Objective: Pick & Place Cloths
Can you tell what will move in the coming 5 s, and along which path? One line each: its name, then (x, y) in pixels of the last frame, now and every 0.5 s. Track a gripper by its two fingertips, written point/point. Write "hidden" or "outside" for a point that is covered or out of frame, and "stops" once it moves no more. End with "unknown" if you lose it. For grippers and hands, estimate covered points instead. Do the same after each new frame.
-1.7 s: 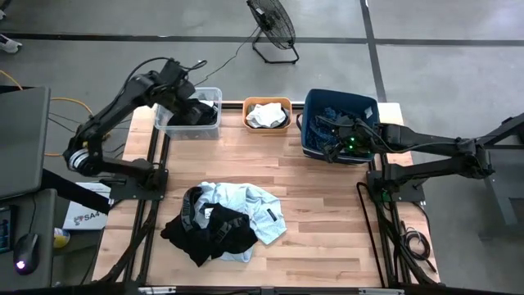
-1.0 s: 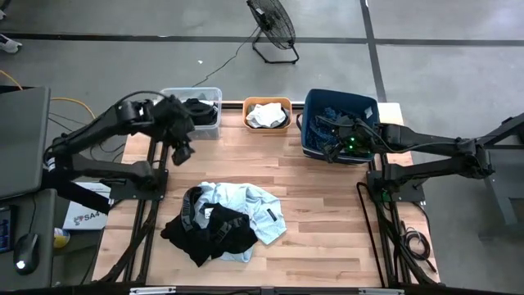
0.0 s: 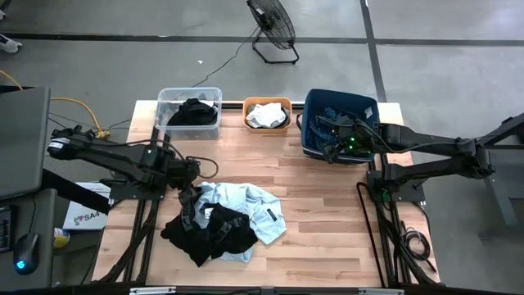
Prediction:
large black garment: (187, 229) (187, 229) (187, 229) (187, 230) (187, 230) (188, 224) (193, 186) (195, 128) (185, 112) (182, 106) (178, 100)
robot's left gripper: (191, 183)/(195, 192) (192, 183)/(196, 192) (195, 186)/(199, 194) (194, 191)/(198, 200) (194, 192)/(196, 196) (196, 186)/(196, 186) (195, 150)/(195, 150) (182, 99)/(182, 99) (152, 61)/(152, 61) (150, 53)/(150, 53) (156, 31)/(156, 31)

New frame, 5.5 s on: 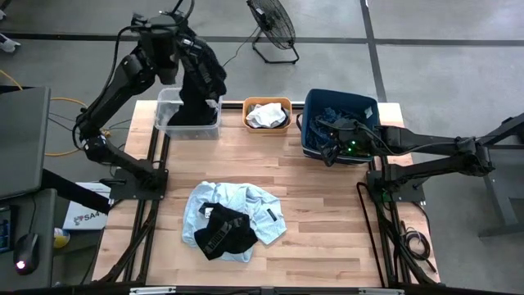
large black garment: (202, 76) (195, 97) (196, 101) (196, 105) stops
robot's left gripper: (169, 15)/(169, 15) (172, 52)/(172, 52) (182, 93)/(182, 93) (192, 98)/(192, 98) (191, 110)/(192, 110) (192, 114)/(192, 114) (188, 108)/(196, 111) (185, 97)/(196, 101) (190, 84)/(200, 88) (190, 98)/(200, 102) (190, 113)/(200, 117)

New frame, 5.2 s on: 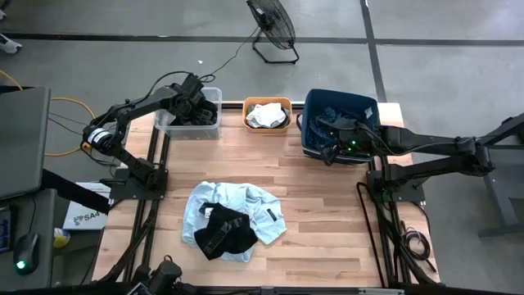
robot's left gripper: (190, 115)/(200, 119) (190, 110)/(200, 114) (189, 105)/(199, 109) (190, 103)/(199, 109) (207, 141)/(210, 152) (214, 177)/(213, 189) (217, 195)/(211, 207) (220, 204)/(212, 216) (224, 213)/(215, 223) (229, 213)/(220, 224) (228, 212)/(224, 221)
robot's right gripper: (316, 146)/(326, 136) (316, 146)/(326, 136) (316, 146)/(326, 136) (316, 146)/(326, 136) (316, 146)/(326, 136) (316, 146)/(326, 136) (316, 146)/(326, 136) (316, 146)/(326, 136) (316, 146)/(326, 136) (313, 150)/(322, 140) (312, 158)/(320, 147)

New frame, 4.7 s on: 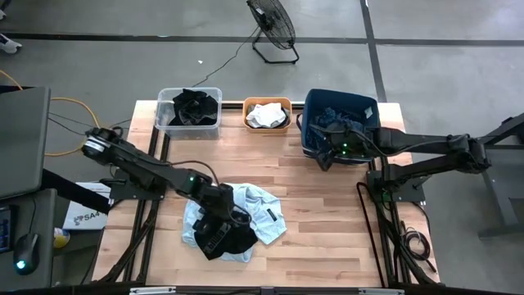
black underwear with lettered waistband: (225, 233) (229, 232) (232, 192) (216, 140) (188, 96) (191, 96) (195, 104) (195, 107) stops
robot's left gripper: (228, 213)/(221, 224) (230, 215)/(229, 216) (228, 195)/(228, 196) (207, 115)/(207, 116) (168, 77)/(168, 77) (171, 81)/(171, 82) (184, 93)/(185, 93) (192, 103)/(193, 103) (194, 116)/(195, 117) (195, 118)/(195, 118) (198, 121)/(198, 121)
robot's right gripper: (312, 153)/(321, 143) (312, 163)/(319, 151) (312, 170)/(318, 158) stops

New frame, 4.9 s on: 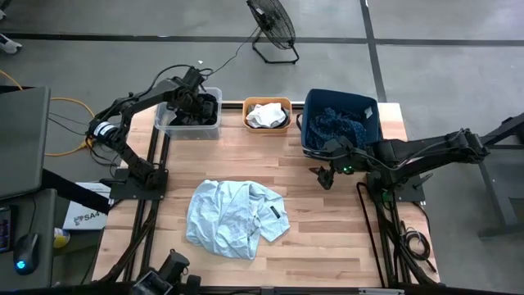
robot's left gripper: (197, 121)/(197, 121) (198, 121)/(199, 121) (191, 111)/(203, 114) (187, 105)/(200, 108) (188, 99)/(199, 102) (199, 94)/(199, 94) (205, 101)/(205, 101) (202, 106)/(202, 106) (196, 105)/(197, 105) (198, 115)/(205, 120) (206, 144)/(209, 153)

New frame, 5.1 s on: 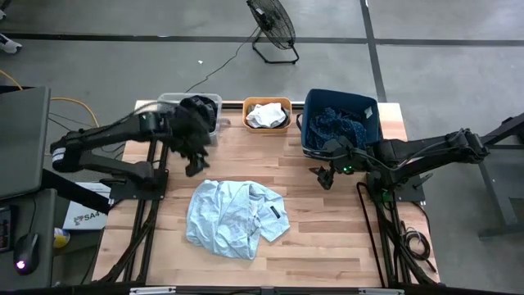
light blue shirt: (236, 217) (236, 217) (236, 217) (239, 219) (242, 219) (252, 206) (270, 181) (271, 165) stops
robot's left gripper: (208, 155)/(210, 165) (214, 182)/(212, 195) (230, 196)/(226, 210) (236, 201)/(232, 221) (241, 204)/(238, 217) (242, 201)/(241, 205) (264, 176)/(263, 180) (268, 161)/(268, 165) stops
robot's right gripper: (310, 169)/(317, 157) (310, 169)/(317, 157) (310, 169)/(317, 157) (310, 175)/(317, 162) (308, 175)/(315, 163) (307, 177)/(313, 165) (299, 185)/(301, 169) (298, 189)/(299, 171) (296, 178)/(298, 160) (293, 176)/(298, 152) (287, 184)/(287, 161)

